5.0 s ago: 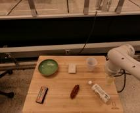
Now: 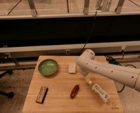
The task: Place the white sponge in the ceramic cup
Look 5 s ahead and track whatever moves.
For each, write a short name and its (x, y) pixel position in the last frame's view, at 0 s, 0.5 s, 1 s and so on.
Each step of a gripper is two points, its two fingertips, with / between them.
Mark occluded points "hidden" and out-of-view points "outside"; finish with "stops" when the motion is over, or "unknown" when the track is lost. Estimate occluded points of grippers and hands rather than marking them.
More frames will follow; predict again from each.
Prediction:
robot's right gripper: (87, 80)/(77, 69) (86, 81)/(76, 71) (86, 82)/(74, 73) (85, 83)/(73, 75) (84, 85)/(73, 77) (84, 87)/(72, 79) (83, 89)/(72, 82) (83, 84)/(72, 77) (82, 77)/(71, 71) (79, 73)/(68, 67) (77, 70)/(65, 66)

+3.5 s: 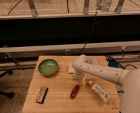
white rectangular sponge: (72, 68) (72, 68) (72, 68) (72, 68) (72, 68) (72, 68) (72, 66) (74, 64) (76, 64) (79, 64) (81, 64)
robot's right gripper: (83, 84)/(72, 77) (82, 77)/(71, 71) (79, 73)/(68, 67) (77, 70)/(65, 66) (77, 69)/(67, 67) (73, 69)/(70, 68) (73, 68)/(72, 68) (73, 61)/(72, 61) (74, 55)/(73, 55) (74, 55)/(73, 55) (77, 56)/(76, 56)

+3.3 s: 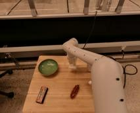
white rectangular sponge: (73, 64) (75, 64) (78, 64) (80, 64) (83, 63) (86, 63) (88, 63) (89, 63) (89, 62) stops
robot's right gripper: (73, 64)/(72, 64) (74, 57)/(73, 57) (75, 55)/(73, 55) (75, 55)/(74, 55) (81, 58)/(80, 58) (85, 60)/(84, 60) (89, 62)/(88, 62) (89, 63)/(88, 62) (85, 63)/(84, 63) (86, 64)/(84, 64) (90, 64)/(89, 64)

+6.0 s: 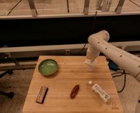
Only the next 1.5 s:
white rectangular sponge: (90, 61) (91, 59) (92, 58) (93, 60)
robot's right gripper: (90, 60)/(89, 59) (93, 57)/(90, 55) (98, 61)/(86, 53) (98, 61)/(86, 53)

